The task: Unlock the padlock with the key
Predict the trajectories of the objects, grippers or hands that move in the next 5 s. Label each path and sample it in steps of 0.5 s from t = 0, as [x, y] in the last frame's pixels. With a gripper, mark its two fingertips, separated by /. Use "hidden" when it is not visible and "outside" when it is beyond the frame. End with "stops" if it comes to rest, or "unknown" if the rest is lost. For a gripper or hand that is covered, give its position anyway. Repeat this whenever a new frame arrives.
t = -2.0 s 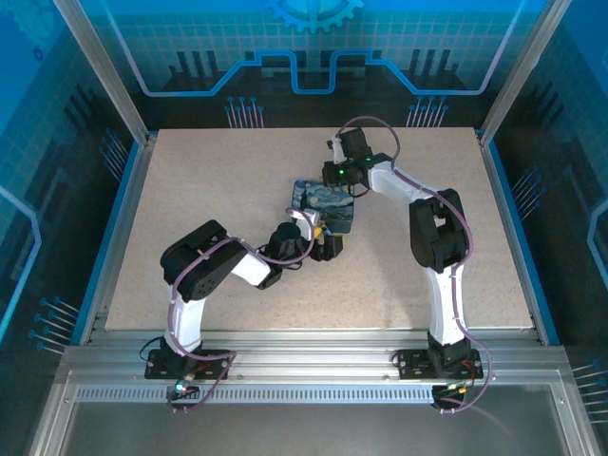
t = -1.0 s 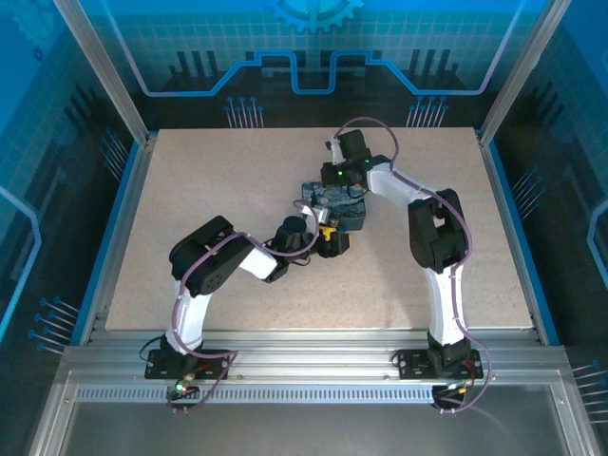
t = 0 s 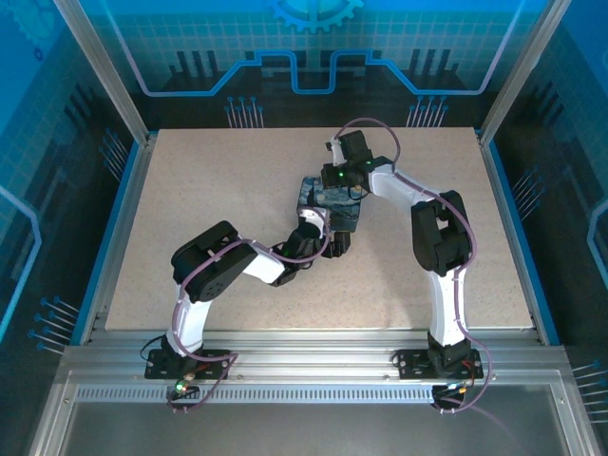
blue painted tin box: [329, 202] [332, 202] [336, 202] [338, 201] [339, 201] [339, 201] [339, 203] [340, 205] stops
robot's left gripper: [321, 228]/[345, 233] [329, 225]/[343, 230] [334, 228]/[347, 232] [339, 228]/[354, 232] [332, 229]/[351, 234] [318, 228]/[343, 233] [319, 229]/[342, 231] [321, 231]/[344, 233] [326, 232]/[348, 236] [326, 236]/[348, 242] [321, 241]/[343, 246]
robot's right gripper: [324, 178]/[325, 177] [325, 178]/[325, 178] [325, 178]/[325, 178] [325, 179]/[326, 179] [332, 175]/[333, 175] [349, 153]/[349, 153] [351, 173]/[351, 173] [349, 177]/[350, 177] [345, 177]/[346, 177] [343, 180]/[343, 180] [367, 164]/[367, 164]

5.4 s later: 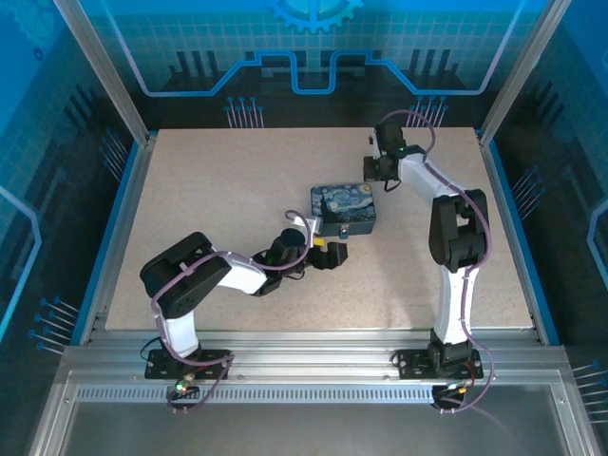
blue painted tin box: [343, 209] [338, 212] [338, 211] [338, 211] [335, 209] [334, 210] [335, 212] [335, 214] [334, 216] stops
small blue padlock: [344, 234] [337, 237] [336, 236] [340, 236] [336, 235] [331, 235] [334, 236] hidden hidden hidden hidden
robot's left gripper: [323, 242]/[346, 246] [324, 239]/[348, 242] [326, 237]/[350, 242] [335, 238]/[356, 246] [334, 235]/[355, 241] [331, 234]/[351, 238] [336, 238]/[348, 240] [336, 241]/[346, 243] [335, 242]/[347, 244] [338, 246]/[347, 247] [340, 248]/[347, 249]
robot's right gripper: [372, 172]/[373, 172] [367, 184]/[367, 184] [359, 184]/[359, 184] [357, 184]/[357, 184] [356, 185]/[357, 185] [355, 185]/[356, 185] [354, 186]/[354, 186] [351, 188]/[352, 188] stops

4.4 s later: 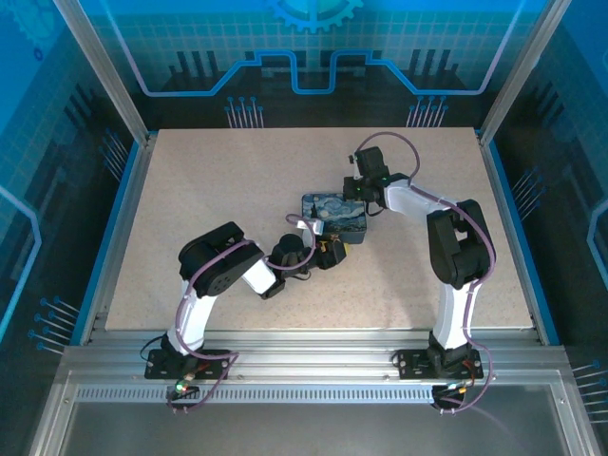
small blue padlock: hidden hidden hidden [335, 247] [332, 249] [333, 244] [335, 235] [336, 230] [337, 228] stops
small silver key: hidden hidden hidden hidden hidden [371, 203] [367, 220] [364, 236] [350, 244] [347, 237] [345, 235]
robot's left gripper: [338, 245]/[347, 246] [340, 248]/[348, 249] [340, 248]/[343, 249] [335, 250]/[336, 250] [331, 254]/[332, 254] [331, 247]/[332, 247] [332, 239]/[333, 238] [335, 234]/[335, 234] [336, 232]/[337, 232] stops
robot's right gripper: [350, 189]/[350, 189] [349, 190]/[350, 190] [349, 190]/[350, 190] [352, 191]/[352, 191] [369, 190]/[369, 190] [376, 201]/[376, 201] [372, 223]/[372, 223] [368, 238]/[368, 238] [354, 246]/[355, 247] [350, 239]/[350, 239] [349, 237]/[350, 238]

